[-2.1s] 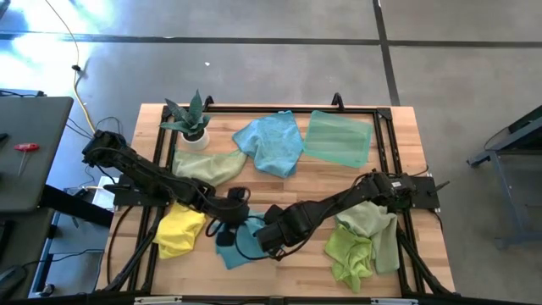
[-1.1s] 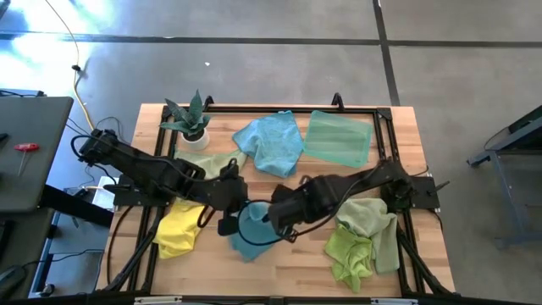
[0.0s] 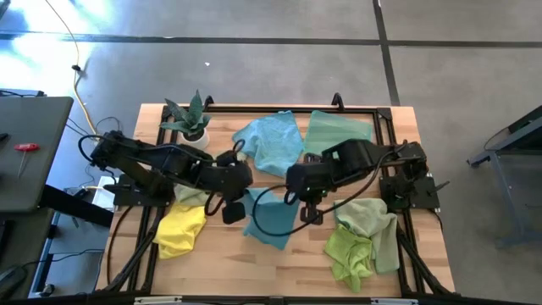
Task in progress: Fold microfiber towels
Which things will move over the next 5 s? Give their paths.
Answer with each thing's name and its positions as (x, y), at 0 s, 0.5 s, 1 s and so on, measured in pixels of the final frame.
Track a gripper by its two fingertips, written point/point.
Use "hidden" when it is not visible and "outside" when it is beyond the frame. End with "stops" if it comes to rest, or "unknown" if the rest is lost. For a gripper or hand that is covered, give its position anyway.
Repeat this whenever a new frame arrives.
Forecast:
teal blue microfiber towel: (269, 216) (270, 197) (272, 184) (272, 177) (273, 179) (273, 179) (274, 171) (274, 192) (268, 216) (263, 226) (261, 234)
robot's left gripper: (250, 192)/(250, 192) (249, 171)/(249, 171) (245, 160)/(245, 160) (257, 158)/(257, 158) (252, 171)/(252, 171) (252, 154)/(252, 154) (251, 138)/(251, 138) (254, 195)/(254, 195) (255, 234)/(255, 234) (257, 251)/(257, 251) (250, 277)/(250, 277)
robot's right gripper: (298, 196)/(298, 196) (299, 181)/(299, 181) (302, 167)/(302, 167) (309, 160)/(309, 160) (311, 169)/(311, 169) (310, 160)/(310, 160) (309, 144)/(309, 144) (315, 194)/(315, 194) (311, 235)/(311, 235) (307, 254)/(307, 254) (298, 265)/(298, 265)

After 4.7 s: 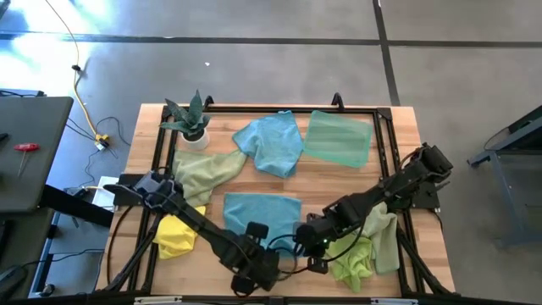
teal blue microfiber towel: (262, 229) (260, 237) (259, 241) (258, 244) (258, 245) (258, 245) (261, 240) (268, 224) stops
robot's left gripper: (255, 259)/(255, 259) (248, 287)/(248, 287) (245, 291)/(245, 291) (236, 286)/(236, 294) (241, 238)/(242, 247) (244, 231)/(245, 238) (242, 214)/(244, 218) (246, 190)/(248, 194) (249, 196)/(251, 200) (250, 229)/(251, 234) (262, 251)/(263, 256)
robot's right gripper: (305, 257)/(305, 257) (297, 271)/(297, 271) (297, 278)/(297, 275) (302, 290)/(301, 278) (286, 236)/(289, 226) (285, 223)/(290, 215) (291, 212)/(295, 204) (294, 195)/(299, 187) (291, 201)/(296, 192) (286, 223)/(292, 215) (285, 226)/(291, 218)

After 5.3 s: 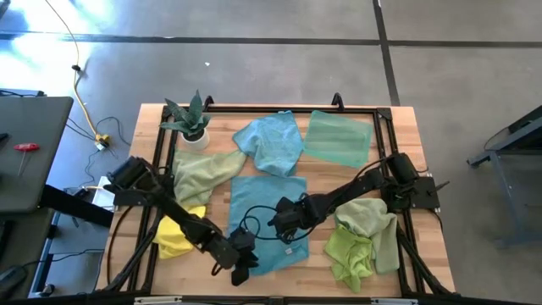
teal blue microfiber towel: (268, 224) (255, 240) (255, 240) (255, 240) (256, 237) (259, 232) (262, 228) stops
robot's left gripper: (256, 261)/(257, 266) (229, 295)/(229, 300) (239, 267)/(241, 272) (242, 248)/(244, 252) (245, 240)/(247, 244) (247, 224)/(249, 228) (247, 228)/(249, 233) (249, 230)/(251, 235) (250, 227)/(252, 232) (249, 249)/(250, 254) (226, 285)/(223, 296)
robot's right gripper: (285, 224)/(291, 216) (287, 223)/(292, 214) (285, 209)/(291, 202) (283, 228)/(288, 220) (284, 213)/(289, 205) (282, 207)/(287, 199) (278, 237)/(283, 229) (284, 253)/(291, 246) (309, 289)/(316, 280) (305, 273)/(309, 262) (308, 278)/(307, 266)

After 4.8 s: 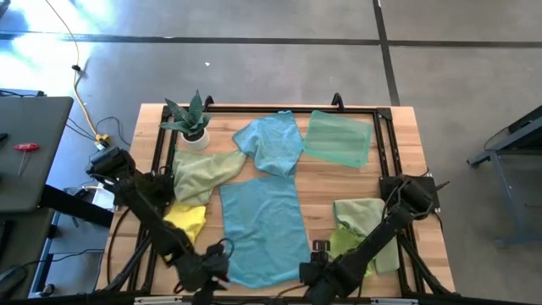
teal blue microfiber towel: (264, 230) (264, 230) (264, 230) (264, 230) (264, 230) (264, 230) (263, 228) (261, 223) (262, 217) (263, 210) (261, 205)
robot's left gripper: (227, 284)/(226, 291) (232, 283)/(228, 297) (240, 279)/(236, 293) (241, 282)/(237, 295) (241, 286)/(239, 291) (237, 291)/(237, 291) (234, 284)/(234, 284) (239, 256)/(239, 256) (240, 235)/(240, 235) (237, 204)/(237, 204) (231, 192)/(231, 192)
robot's right gripper: (311, 276)/(311, 264) (307, 280)/(307, 268) (313, 284)/(313, 272) (309, 280)/(309, 269) (308, 272)/(308, 271) (311, 273)/(311, 273) (306, 262)/(306, 262) (301, 243)/(301, 243) (299, 223)/(299, 223) (297, 195)/(297, 195) (287, 181)/(287, 181)

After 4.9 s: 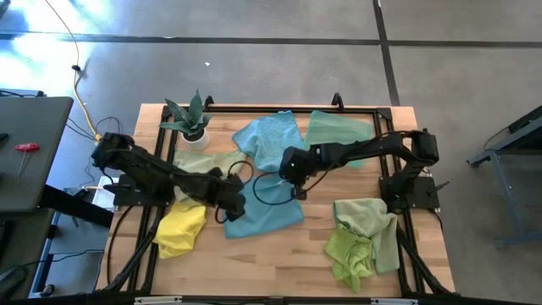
teal blue microfiber towel: (261, 206) (260, 203) (260, 202) (259, 202) (259, 202) (258, 202) (258, 202) (257, 202) (257, 202) (257, 205) (261, 218)
robot's left gripper: (234, 193)/(234, 193) (230, 183)/(230, 183) (226, 180)/(226, 180) (225, 181)/(226, 181) (216, 183)/(220, 189) (226, 214)/(230, 218) (220, 228)/(225, 228) (222, 230)/(228, 229) (224, 220)/(228, 220) (231, 230)/(231, 230) (230, 249)/(231, 249)
robot's right gripper: (287, 182)/(287, 182) (286, 176)/(286, 176) (286, 173)/(286, 173) (287, 179)/(287, 176) (290, 178)/(294, 169) (287, 198)/(291, 189) (285, 205)/(289, 196) (285, 206)/(289, 197) (284, 205)/(288, 197) (287, 208)/(291, 200) (294, 223)/(297, 213)

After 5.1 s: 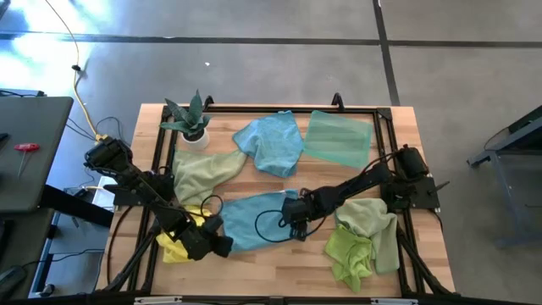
teal blue microfiber towel: (262, 220) (275, 225) (277, 223) (278, 223) (276, 224) (270, 225) (266, 225) (264, 225) (264, 225) (263, 224) (257, 221)
robot's left gripper: (228, 250)/(230, 251) (230, 244)/(234, 247) (251, 247)/(252, 254) (271, 245)/(272, 256) (273, 255)/(274, 265) (276, 247)/(277, 256) (285, 240)/(287, 249) (287, 237)/(289, 245) (290, 244)/(290, 245) (283, 244)/(283, 244) (260, 227)/(260, 227)
robot's right gripper: (295, 226)/(298, 216) (309, 228)/(310, 217) (323, 244)/(320, 233) (322, 242)/(320, 232) (315, 238)/(315, 237) (300, 242)/(300, 242) (292, 239)/(292, 239) (291, 242)/(291, 242) (291, 245)/(291, 245) (301, 240)/(299, 232) (302, 228)/(301, 219)

